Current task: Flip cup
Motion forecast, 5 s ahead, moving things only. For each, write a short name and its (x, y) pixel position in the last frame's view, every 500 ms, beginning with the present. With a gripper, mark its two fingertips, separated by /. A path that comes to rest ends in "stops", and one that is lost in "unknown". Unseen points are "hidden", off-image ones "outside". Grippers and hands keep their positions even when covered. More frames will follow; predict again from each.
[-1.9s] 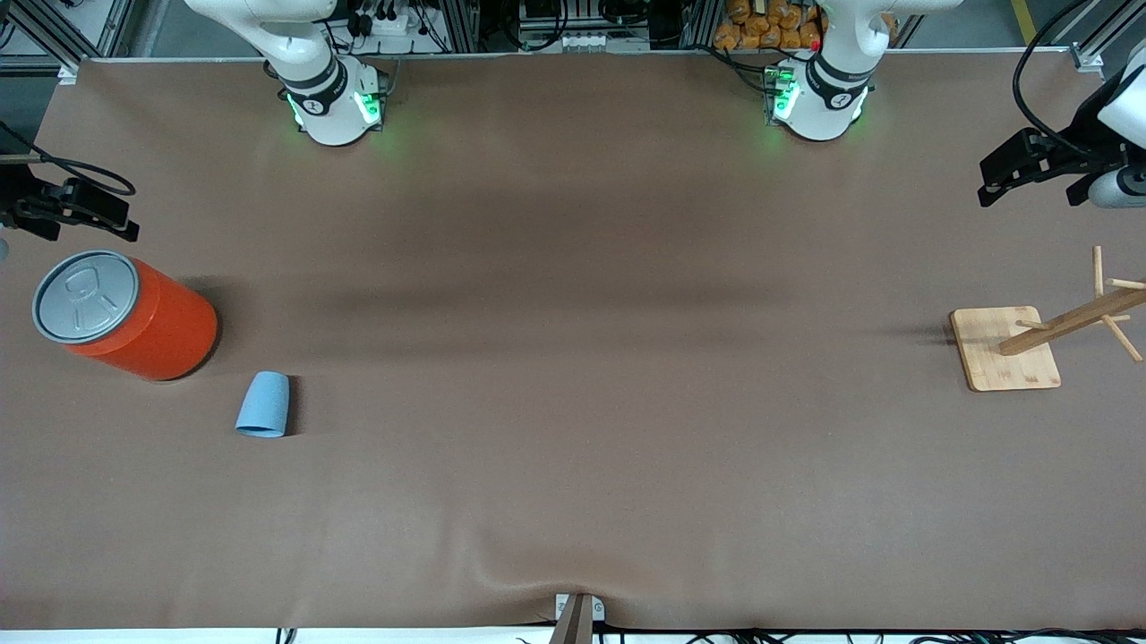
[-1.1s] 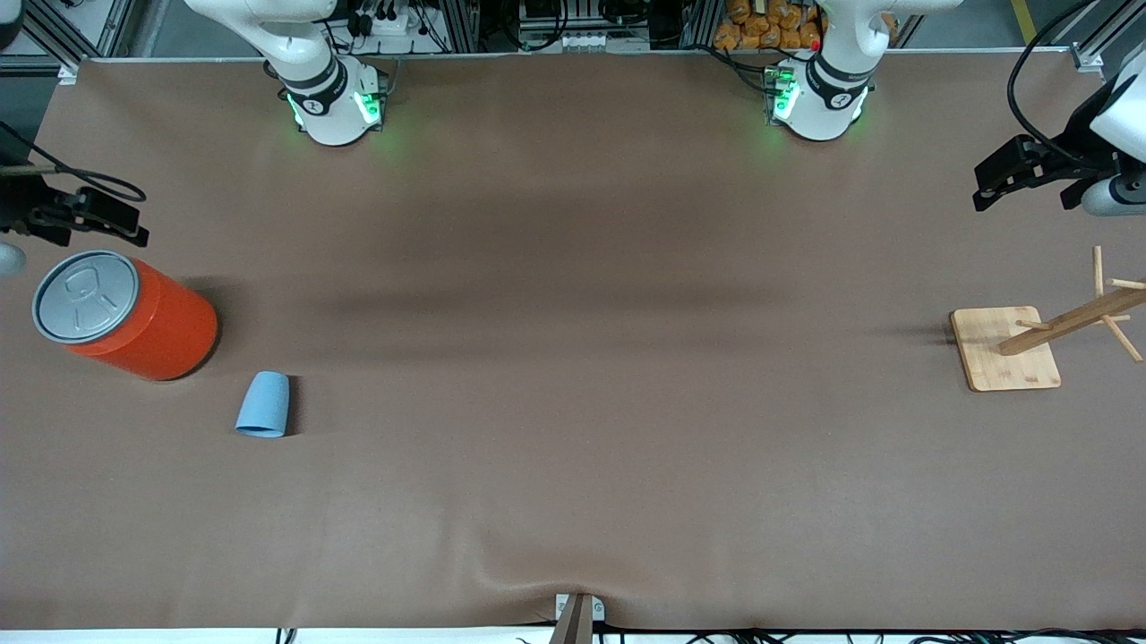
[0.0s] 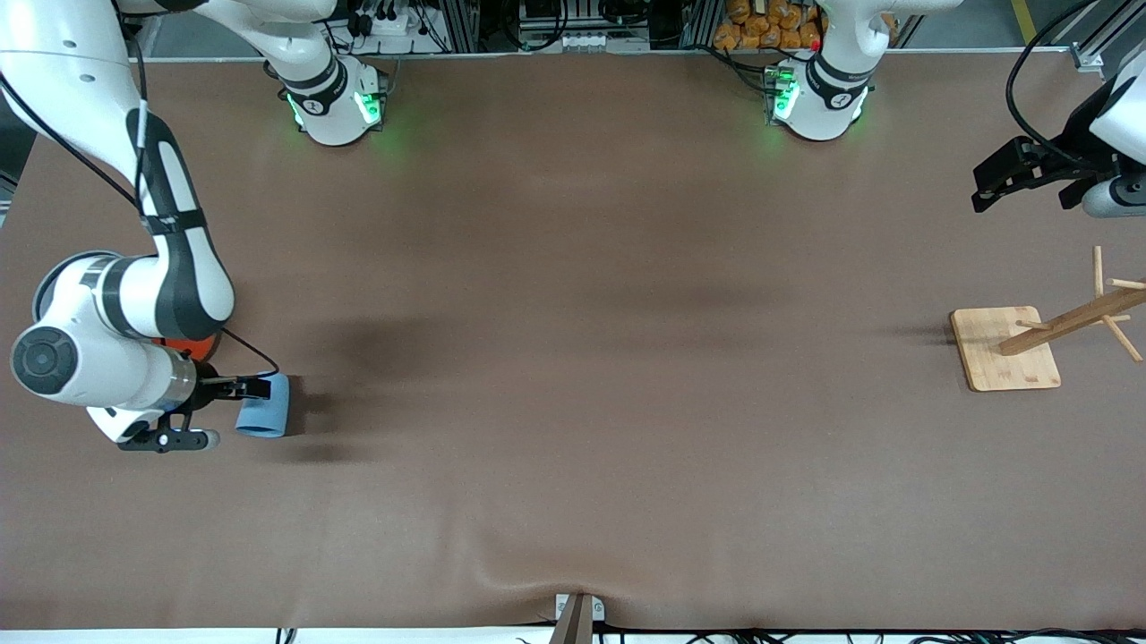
light blue cup: (265, 404) (266, 405) (272, 407) (278, 409) (294, 411) (412, 390) (517, 351) (541, 342) (545, 358) (549, 374) (550, 381)
robot's right gripper: (212, 392)/(263, 392) (225, 404)/(275, 403) (227, 403)/(275, 403) (242, 401)/(283, 400) (266, 409)/(307, 397) (389, 401)/(417, 367) (509, 354)/(521, 317) (540, 360)/(544, 325) (544, 369)/(551, 331) (491, 358)/(525, 319) (331, 396)/(386, 368)

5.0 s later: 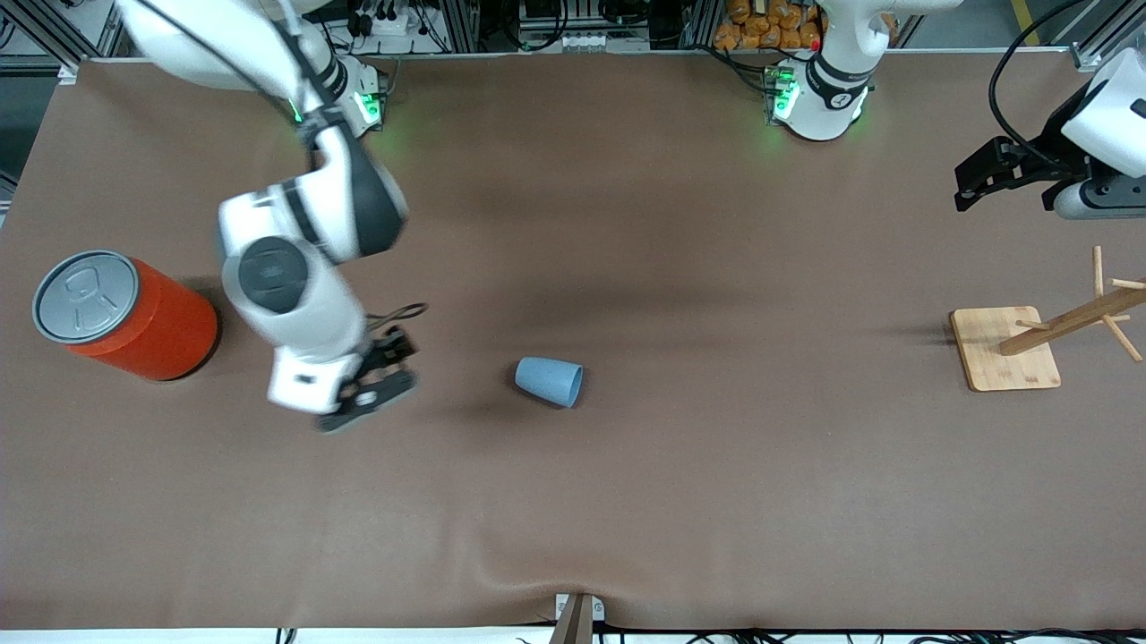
light blue cup: (550, 381) (550, 377) (553, 372) (556, 363) (557, 356) stops
robot's left gripper: (961, 205)/(1042, 202) (957, 206)/(1037, 204) (902, 248)/(972, 252) (750, 323)/(807, 330) (660, 341)/(707, 342) (616, 335)/(656, 330) (588, 328)/(621, 323) (584, 338)/(612, 335) (574, 345)/(601, 341) (556, 346)/(584, 342) (554, 340)/(565, 340)
robot's right gripper: (343, 394)/(398, 364) (228, 366)/(288, 352) (152, 300)/(214, 298) (126, 259)/(189, 260) (89, 243)/(159, 243) (88, 239)/(159, 238) (87, 245)/(158, 244) (87, 254)/(157, 254) (87, 254)/(157, 255) (86, 260)/(157, 260) (87, 265)/(158, 265)

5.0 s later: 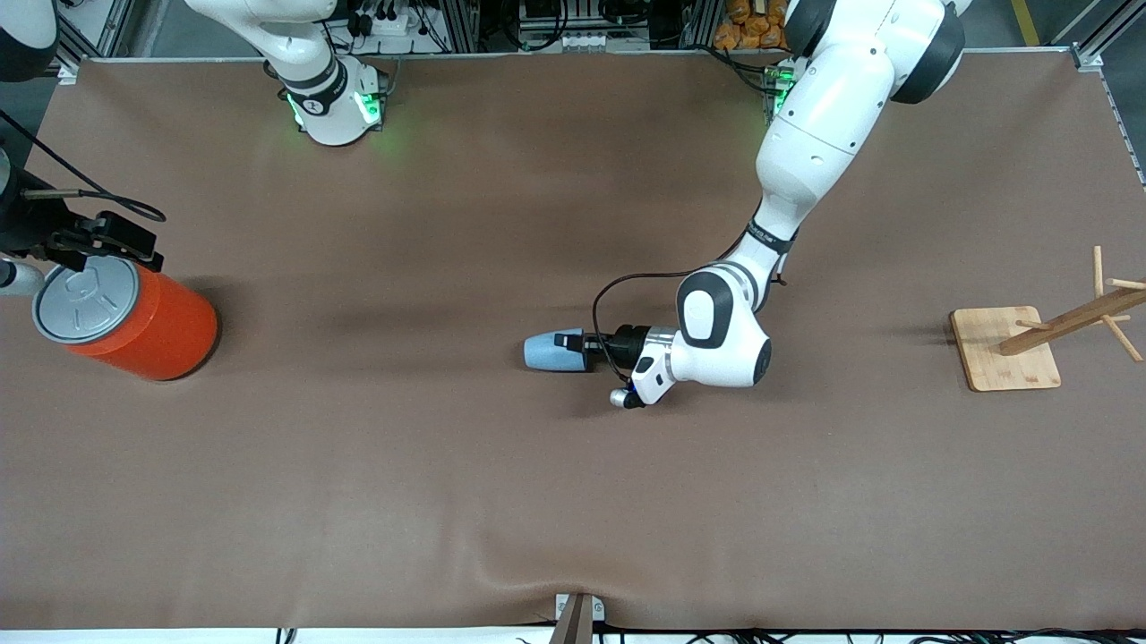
light blue cup: (557, 351) (562, 351) (649, 368) (736, 386) (837, 388) (903, 381) (888, 380) (866, 375) stops
robot's left gripper: (553, 340)/(566, 339) (555, 351)/(557, 351) (595, 376)/(598, 376) (708, 386)/(712, 386) (827, 388)/(831, 387) (901, 380)/(904, 379) (876, 377)/(879, 376) (853, 373)/(857, 372) (835, 375)/(862, 373) (904, 349)/(969, 348) (965, 283)/(1042, 281)

